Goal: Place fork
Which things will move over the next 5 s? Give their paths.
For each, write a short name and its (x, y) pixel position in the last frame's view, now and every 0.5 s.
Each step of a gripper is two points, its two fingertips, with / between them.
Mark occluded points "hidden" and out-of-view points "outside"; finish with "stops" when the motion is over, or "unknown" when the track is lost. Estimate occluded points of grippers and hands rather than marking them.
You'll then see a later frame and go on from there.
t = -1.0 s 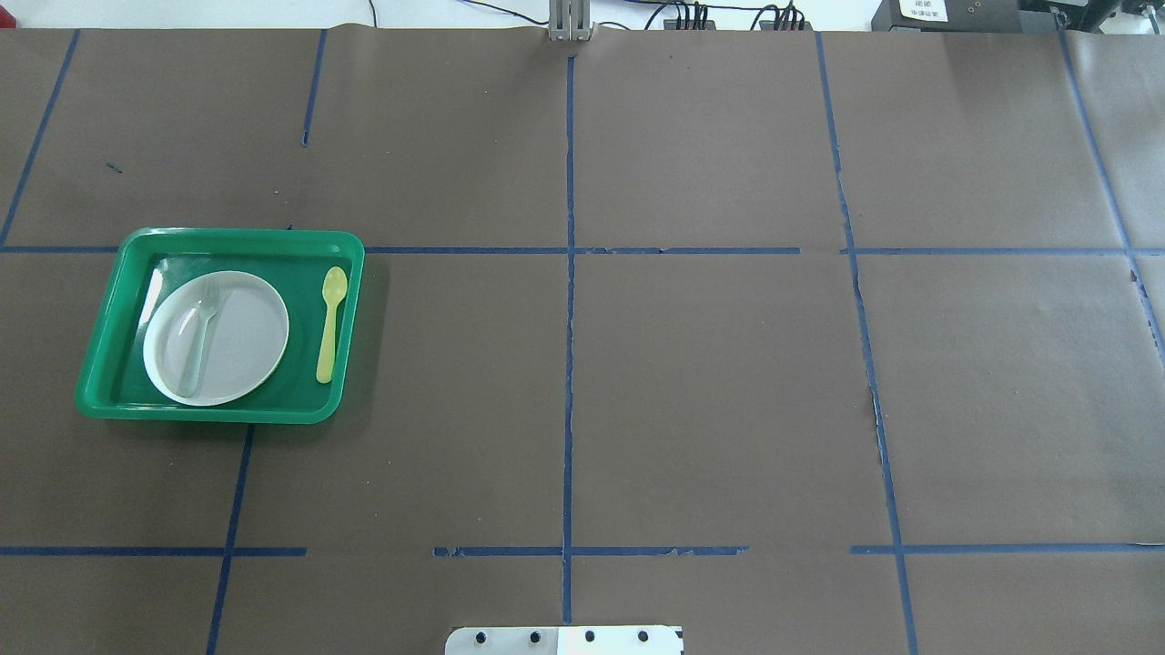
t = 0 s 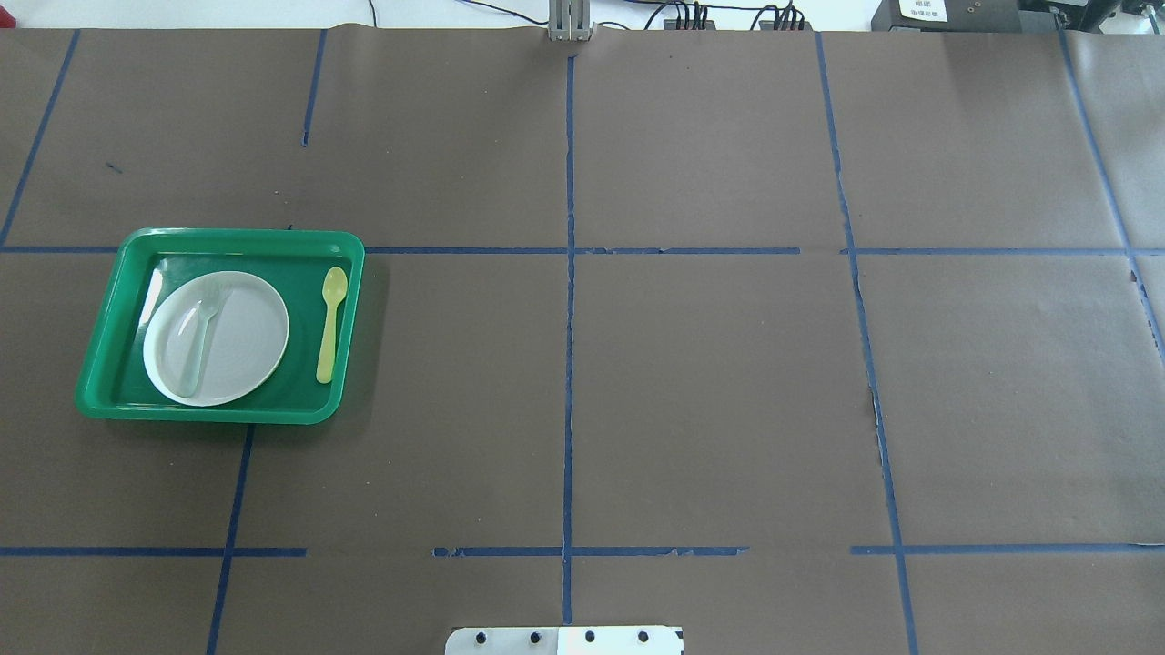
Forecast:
pale translucent plastic fork: (200, 338) (200, 338) (200, 338) (200, 338) (200, 338) (200, 338) (200, 338) (202, 339) (205, 339) (192, 333) (147, 332)
robot's left gripper: outside outside/(60, 268) (130, 313)/(203, 314) (165, 341)/(233, 342) (165, 349)/(231, 350) (171, 349)/(234, 350) (178, 349)/(233, 350) (187, 349)/(225, 350) (200, 349)/(214, 349) (190, 345)/(204, 346) (139, 347)/(153, 348)

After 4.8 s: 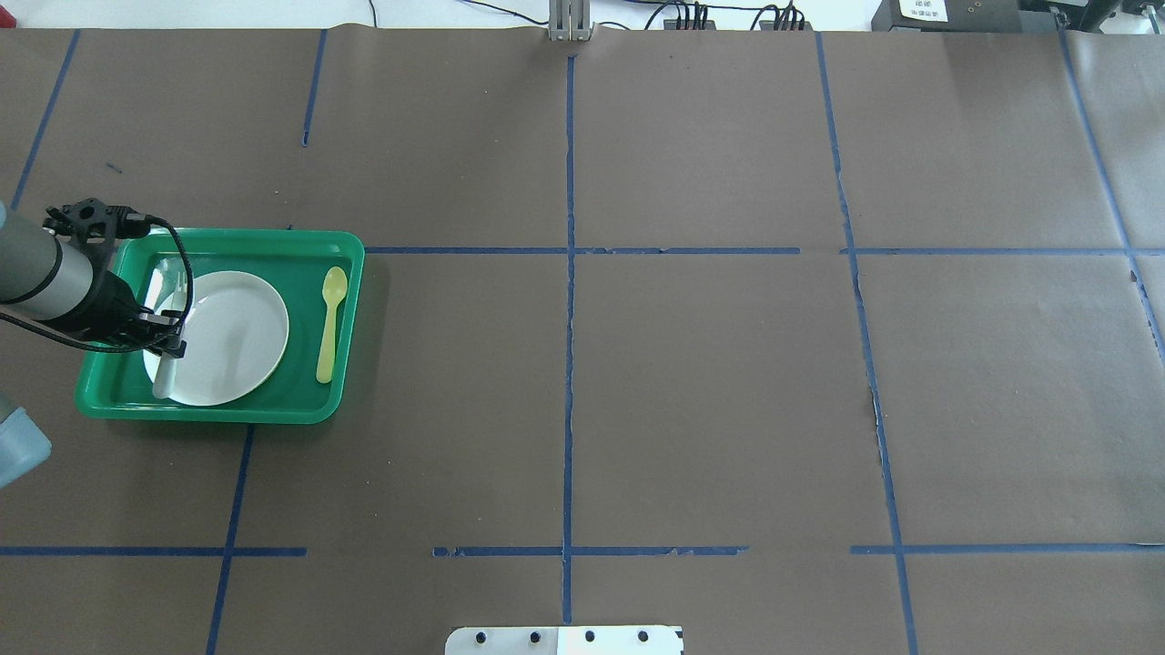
pale translucent plastic fork: (169, 333) (125, 331) (119, 329) (121, 331) (134, 334) stops
robot's left gripper: (166, 348)/(180, 349) (111, 342)/(125, 344) (107, 341)/(121, 342) (105, 339)/(128, 342) (54, 288)/(125, 296) outside/(13, 186) outside outside outside outside outside

